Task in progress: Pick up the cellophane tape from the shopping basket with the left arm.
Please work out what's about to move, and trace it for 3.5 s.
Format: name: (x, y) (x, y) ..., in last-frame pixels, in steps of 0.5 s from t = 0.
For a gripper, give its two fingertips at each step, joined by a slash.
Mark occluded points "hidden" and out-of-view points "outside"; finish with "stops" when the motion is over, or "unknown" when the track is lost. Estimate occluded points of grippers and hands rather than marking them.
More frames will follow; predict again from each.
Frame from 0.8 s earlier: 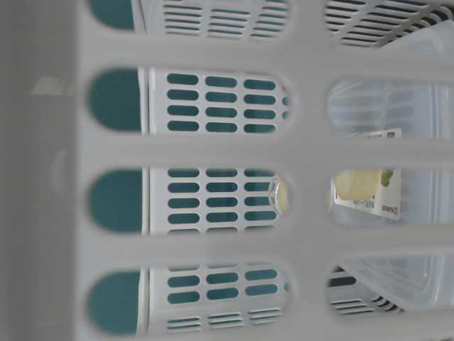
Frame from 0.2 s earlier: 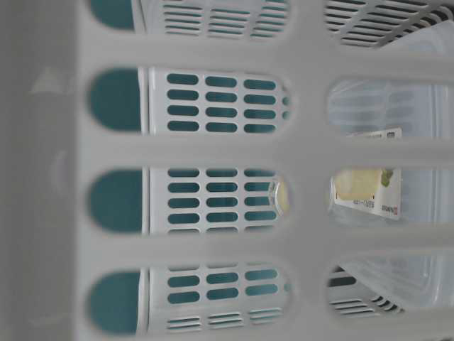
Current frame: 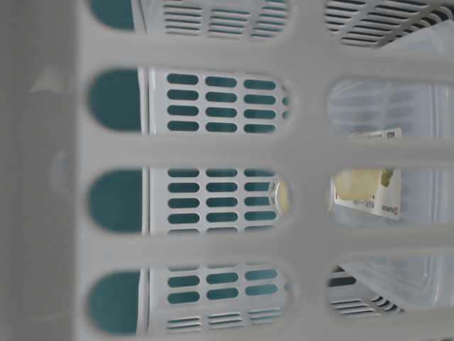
yellowish cellophane tape roll: (356, 180) (356, 180) (356, 180) (356, 180) (356, 180) (341, 182) (317, 184) (292, 186)
black robot gripper: outside outside (208, 212)/(202, 197) (281, 197)/(275, 182) (354, 183)/(347, 167) (365, 179)/(358, 161) (336, 180)/(329, 162) (306, 182)/(300, 163)

